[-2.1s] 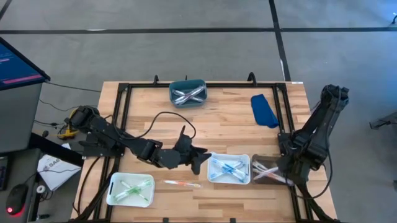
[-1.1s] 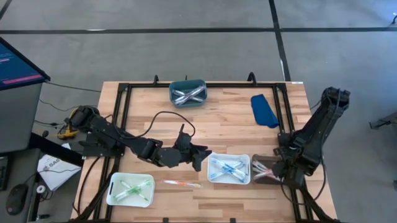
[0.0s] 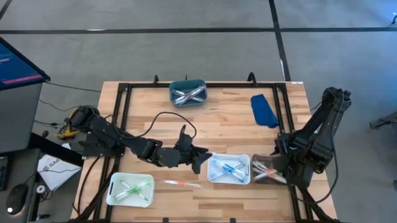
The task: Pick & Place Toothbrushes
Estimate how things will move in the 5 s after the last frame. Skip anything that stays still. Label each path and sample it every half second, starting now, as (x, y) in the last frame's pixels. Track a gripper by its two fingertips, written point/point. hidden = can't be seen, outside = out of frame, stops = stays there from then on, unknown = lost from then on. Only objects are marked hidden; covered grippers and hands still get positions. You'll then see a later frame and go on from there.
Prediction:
orange and white wrapped toothbrush: (182, 183) (182, 183) (182, 183) (182, 183) (182, 183) (182, 183) (181, 180) (188, 167) (196, 165) stops
robot's left gripper: (208, 150)/(212, 153) (201, 176)/(202, 178) (186, 177)/(186, 178) (184, 182)/(184, 182) (180, 180)/(179, 188) (172, 180)/(172, 188) (172, 181)/(172, 181) (179, 174)/(179, 174) (189, 171)/(189, 172) stops
robot's right gripper: (274, 168)/(271, 156) (263, 159)/(263, 146) (260, 154)/(261, 141) (251, 150)/(253, 138) (238, 142)/(242, 132) (231, 146)/(236, 136) (221, 153)/(224, 143) (206, 159)/(208, 148) (199, 171)/(199, 159) (204, 174)/(203, 161) (204, 173)/(203, 162)

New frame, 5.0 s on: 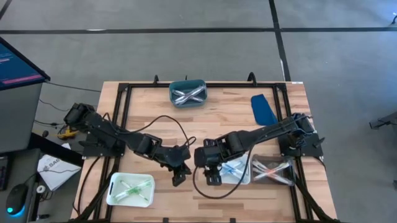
orange and white wrapped toothbrush: (197, 167) (199, 167) (206, 168) (214, 170) (244, 166) (268, 162) (272, 167) (272, 170) stops
robot's left gripper: (190, 172)/(191, 173) (192, 172)/(192, 173) (198, 168)/(198, 173) (198, 152)/(199, 160) (201, 137)/(204, 143) (202, 128)/(205, 133) (202, 126)/(205, 131) (202, 126)/(205, 131) (203, 127)/(205, 131) (206, 129)/(209, 134) (209, 131)/(212, 135)
robot's right gripper: (204, 173)/(203, 162) (205, 167)/(205, 166) (207, 167)/(207, 166) (215, 171)/(215, 171) (248, 165)/(248, 165) (280, 157)/(280, 157) (278, 170)/(278, 170) (277, 173)/(276, 172) (280, 172)/(279, 172) (283, 173)/(282, 173) (286, 176)/(285, 174)

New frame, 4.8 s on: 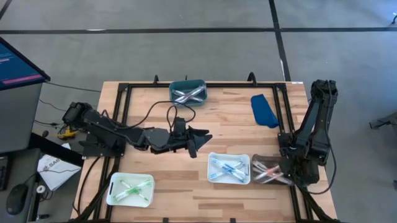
robot's right gripper: (284, 175)/(284, 173) (286, 176)/(284, 172) (284, 174)/(280, 164) (284, 170)/(281, 164) (283, 167)/(281, 163) (283, 174)/(279, 163) (284, 168)/(282, 161) (285, 165)/(285, 165) stops

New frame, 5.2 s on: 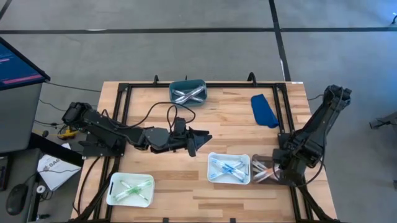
robot's right gripper: (279, 167)/(279, 167) (278, 169)/(278, 167) (286, 163)/(287, 160) (288, 163)/(288, 163) (289, 164)/(289, 164) (287, 168)/(287, 168) (286, 168)/(286, 168) (285, 170)/(285, 170) (279, 174)/(279, 174) (278, 175)/(278, 175) (278, 171)/(278, 171)

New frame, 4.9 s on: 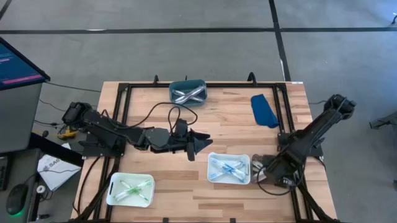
robot's left gripper: (210, 136)/(212, 140) (210, 132)/(212, 137) (210, 124)/(213, 129) (210, 117)/(213, 121) (209, 117)/(213, 121) (207, 117)/(211, 122) (207, 117)/(211, 122) (210, 126)/(211, 132) (175, 112)/(176, 120) (153, 121)/(151, 128) (153, 127)/(150, 133)
robot's right gripper: (279, 171)/(279, 171) (263, 169)/(263, 169) (238, 155)/(238, 155) (232, 128)/(232, 128) (241, 126)/(241, 126) (250, 122)/(250, 122) stops

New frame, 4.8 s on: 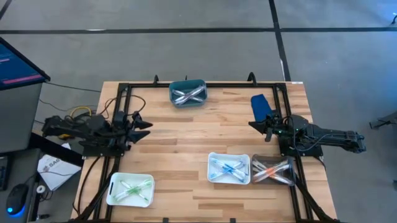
robot's left gripper: (153, 125)/(151, 132) (154, 128)/(151, 134) (159, 135)/(158, 140) (161, 138)/(161, 143) (162, 139)/(162, 144) (161, 137)/(161, 142) (158, 134)/(156, 140) stops

